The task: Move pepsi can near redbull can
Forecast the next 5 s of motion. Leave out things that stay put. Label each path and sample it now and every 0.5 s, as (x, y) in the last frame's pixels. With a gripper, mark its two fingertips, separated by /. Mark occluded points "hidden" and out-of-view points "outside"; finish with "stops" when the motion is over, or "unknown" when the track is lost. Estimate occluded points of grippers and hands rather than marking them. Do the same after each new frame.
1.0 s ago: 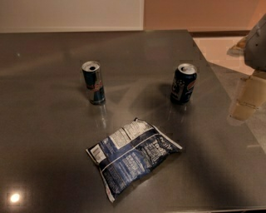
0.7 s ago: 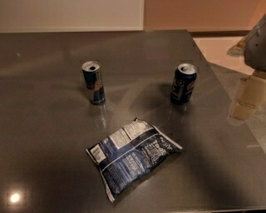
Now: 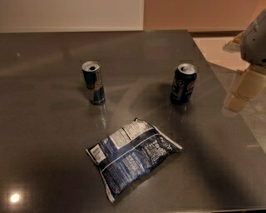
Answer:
dark blue pepsi can: (183, 84) (183, 84) (183, 84) (183, 84) (183, 84) (183, 83) (180, 80) (165, 73) (148, 68) (135, 71) (126, 77)
robot gripper: (228, 113)/(225, 48) (218, 103)/(216, 47) (209, 93)/(209, 46) (200, 90)/(201, 49) (193, 92)/(193, 56) (186, 91)/(187, 62) (181, 85)/(184, 64) (167, 78)/(169, 56) (150, 73)/(151, 50) (137, 76)/(138, 54) (128, 81)/(128, 59)

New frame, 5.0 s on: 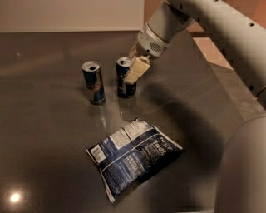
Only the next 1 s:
dark blue pepsi can: (126, 77) (122, 80) (120, 80)
robot gripper: (128, 81)/(128, 59) (123, 84)/(124, 62) (121, 85)/(122, 63)

